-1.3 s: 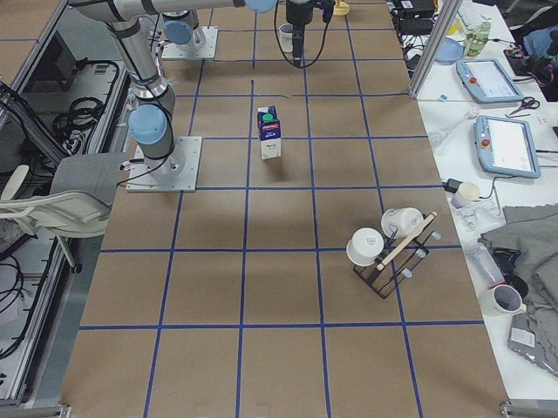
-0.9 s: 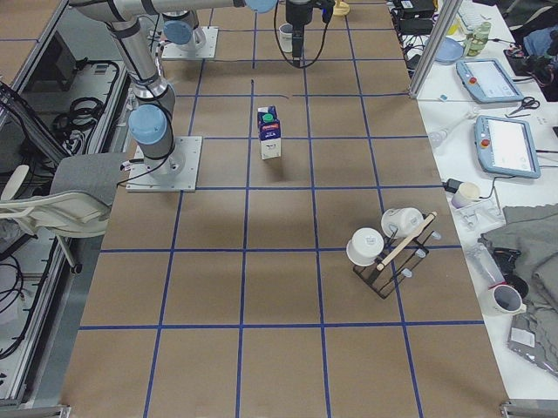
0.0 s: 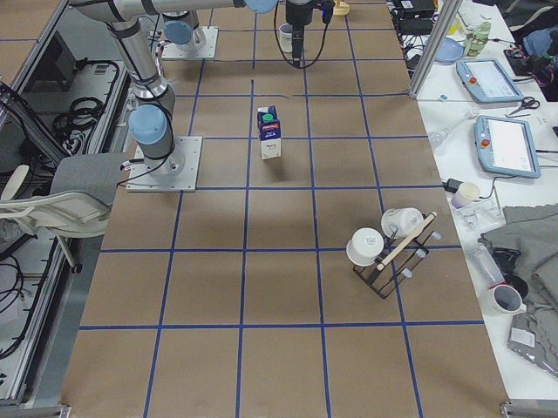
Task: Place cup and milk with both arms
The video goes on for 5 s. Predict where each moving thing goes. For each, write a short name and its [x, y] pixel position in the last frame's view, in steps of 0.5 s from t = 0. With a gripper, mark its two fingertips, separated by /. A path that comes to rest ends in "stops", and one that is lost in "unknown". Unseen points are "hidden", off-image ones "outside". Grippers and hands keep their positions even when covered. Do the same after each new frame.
white mug: [288, 37] [288, 37] [288, 37] [288, 37] hidden hidden hidden hidden hidden hidden [320, 70]
robot's left gripper: outside outside outside outside [289, 5]/[291, 14] [286, 19]/[288, 27] [287, 25]/[288, 33] [287, 33]/[287, 34] [295, 30]/[295, 31] [313, 36]/[313, 36] [317, 58]/[317, 59]
robot's right gripper: [298, 51]/[297, 67] [298, 51]/[297, 67] [298, 51]/[296, 67] [298, 52]/[296, 67] [292, 61]/[294, 77] [282, 79]/[288, 95] [273, 91]/[279, 108] [277, 94]/[283, 111] [273, 102]/[277, 119] [269, 103]/[272, 120] [267, 110]/[269, 129]

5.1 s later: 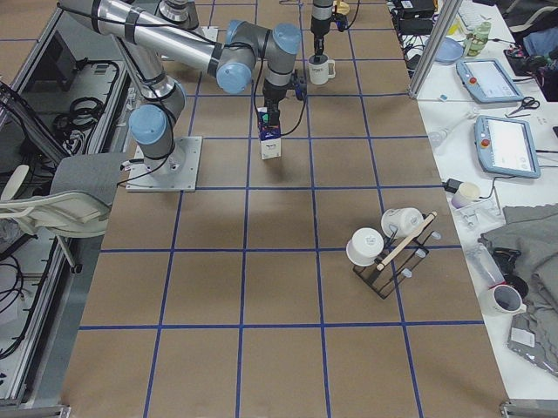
blue and white milk carton: [269, 132] [274, 131] [278, 129] [285, 127] [312, 121] [321, 109] [320, 95] [320, 89] stops
white mug: [320, 70] [320, 75] [320, 81] [320, 85] stops
robot's left gripper: [317, 61]/[317, 61] [314, 71]/[314, 72] [317, 75]/[317, 76] [319, 69]/[320, 76] [320, 34]/[321, 46] outside/[313, 7] outside outside outside outside outside
robot's right gripper: [267, 111]/[269, 129] [266, 115]/[268, 129] [267, 117]/[268, 127] [282, 111]/[283, 120] [310, 103]/[311, 113] [326, 93]/[326, 101] [320, 77]/[320, 85] [318, 73]/[317, 81] [321, 65]/[320, 79] [316, 45]/[315, 61] [294, 40]/[294, 55]

